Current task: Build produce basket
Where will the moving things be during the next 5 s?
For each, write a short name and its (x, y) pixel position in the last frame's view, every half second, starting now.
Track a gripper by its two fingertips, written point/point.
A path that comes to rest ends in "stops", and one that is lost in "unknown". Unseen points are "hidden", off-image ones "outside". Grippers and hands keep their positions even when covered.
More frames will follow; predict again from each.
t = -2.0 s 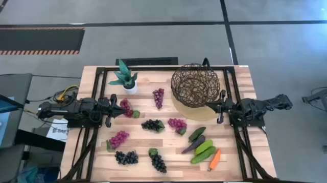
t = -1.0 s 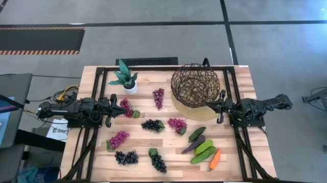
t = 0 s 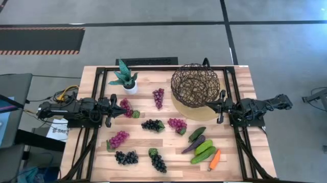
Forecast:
robot's left gripper: (127, 112)/(127, 112) (127, 112)/(127, 112) (126, 104)/(126, 104) (122, 96)/(122, 96) (123, 96)/(122, 97) (123, 96)/(121, 100) (130, 94)/(131, 100) (134, 96)/(136, 101) (137, 96)/(138, 100) (128, 89)/(129, 95) (125, 87)/(127, 92)
robot's right gripper: (205, 104)/(205, 103) (205, 104)/(205, 103) (206, 102)/(206, 101) (216, 90)/(215, 90) (228, 86)/(227, 85) (229, 77)/(228, 72) (223, 75)/(223, 70) (221, 79)/(220, 72) (195, 95)/(195, 90) (184, 128)/(186, 125) (180, 142)/(183, 139)

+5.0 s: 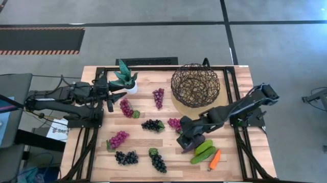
red grape bunch: (177, 126) (177, 126) (177, 126) (177, 126) (176, 126) (177, 119) (191, 80) (202, 77) (209, 82) (205, 87) (202, 93)
robot's right gripper: (180, 142)/(183, 139) (180, 134)/(184, 132) (180, 126)/(183, 124) (178, 125)/(184, 122) (178, 127)/(183, 124) (173, 125)/(174, 124) (191, 84)/(191, 84) (218, 73)/(218, 73) (205, 89)/(205, 88) (202, 92)/(202, 92) (201, 96)/(202, 96)

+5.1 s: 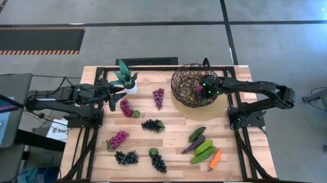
robot's right gripper: (201, 96)/(201, 96) (198, 96)/(202, 95) (196, 92)/(200, 90) (207, 114)/(212, 113) (216, 143)/(223, 144) (215, 159)/(221, 159) (215, 162)/(221, 162) (214, 160)/(220, 160) (216, 161)/(221, 161) (218, 160)/(224, 160) (211, 160)/(217, 160)

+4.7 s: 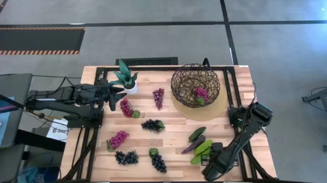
orange carrot: hidden hidden hidden (216, 165) (216, 168) (204, 148) (195, 93) (190, 74) (184, 79) (190, 82) (196, 86)
robot's right gripper: (216, 160)/(222, 160) (212, 161)/(219, 161) (215, 159)/(222, 159) (214, 160)/(221, 160) (216, 164)/(217, 164) (203, 144)/(205, 144) (192, 84)/(193, 83) (189, 70)/(190, 69) (178, 86)/(178, 85) (190, 78)/(190, 77) (194, 87)/(195, 86)

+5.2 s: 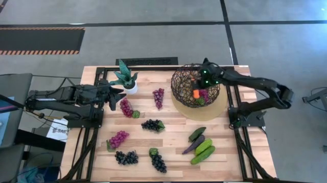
orange carrot: (195, 88) (193, 93) (191, 93) stops
robot's left gripper: (124, 91)/(126, 94) (124, 90)/(126, 94) (124, 90)/(126, 93) (120, 90)/(123, 92) (116, 100)/(120, 101) (122, 110)/(126, 112) (126, 109)/(129, 112) (125, 107)/(129, 111) (125, 107)/(128, 111) (121, 108)/(126, 114) (125, 110)/(126, 112)
robot's right gripper: (192, 87)/(193, 87) (191, 92)/(192, 92) (186, 91)/(191, 89) (174, 81)/(179, 78) (169, 74)/(172, 67) (170, 74)/(172, 66) (171, 80)/(172, 72) (174, 82)/(175, 73) (174, 82)/(175, 73) (174, 85)/(175, 75) (174, 84)/(175, 75)

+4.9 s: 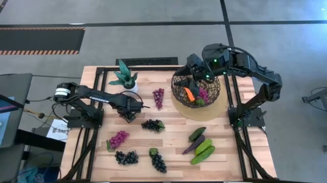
red grape bunch: hidden (142, 105) (151, 95) (156, 87) (150, 82) (143, 75) (140, 75) stops
green grape leaf: (132, 115) (145, 117) (145, 114) stops
robot's left gripper: (123, 110)/(125, 113) (139, 105)/(139, 105) (148, 92)/(148, 92) (154, 84)/(154, 84) (147, 79)/(147, 79) (139, 72)/(139, 72) (135, 73)/(135, 73) (135, 71)/(135, 71) stops
robot's right gripper: (174, 85)/(175, 75) (174, 83)/(175, 74) (181, 80)/(183, 75) (181, 72)/(181, 72) (164, 77)/(165, 75) (159, 72)/(162, 66) (152, 73)/(156, 63) (145, 81)/(149, 70) (141, 76)/(146, 66) (140, 74)/(143, 67) (142, 72)/(143, 71)

